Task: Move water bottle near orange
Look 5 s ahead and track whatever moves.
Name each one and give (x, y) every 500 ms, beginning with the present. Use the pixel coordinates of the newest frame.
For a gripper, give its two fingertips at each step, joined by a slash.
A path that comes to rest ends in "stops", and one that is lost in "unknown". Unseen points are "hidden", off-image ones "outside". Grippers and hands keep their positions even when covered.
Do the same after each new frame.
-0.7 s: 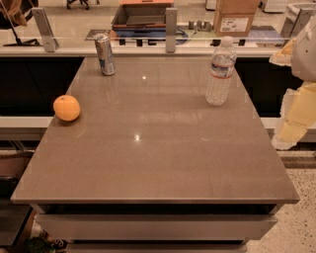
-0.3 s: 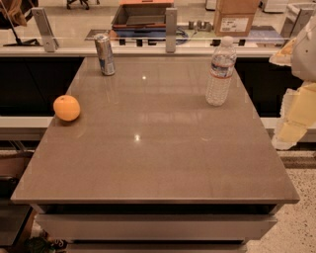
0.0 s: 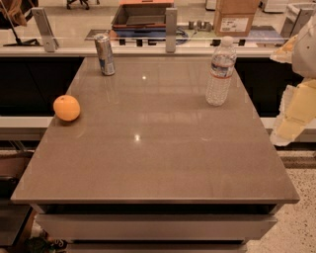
clear plastic water bottle: (221, 74) (221, 74) (221, 74) (221, 74) (221, 74) (221, 74) (221, 74) (217, 74) (214, 74) (211, 75) (207, 75)
robot gripper with yellow padded fingers: (278, 142)/(272, 57) (265, 131)/(278, 53) (245, 119)/(271, 48) (225, 106)/(261, 44) (220, 97)/(259, 43) (213, 93)/(251, 51) (207, 89)/(243, 54) (208, 81)/(227, 59) (208, 77)/(218, 62) (208, 75)/(214, 64) (205, 74)/(211, 63)

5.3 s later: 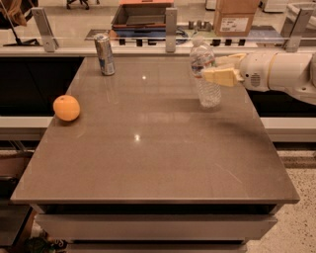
clear plastic water bottle: (205, 74) (185, 70) (160, 73) (131, 81) (103, 91) (87, 95) (87, 95) (95, 93) (103, 91) stops
robot gripper with yellow padded fingers: (202, 73)/(209, 63) (184, 69)/(190, 58) (158, 74)/(163, 62) (129, 83)/(134, 70) (99, 94)/(105, 80) (83, 100)/(89, 84) (83, 100)/(91, 85) (91, 97)/(100, 83) (99, 95)/(110, 81) stops

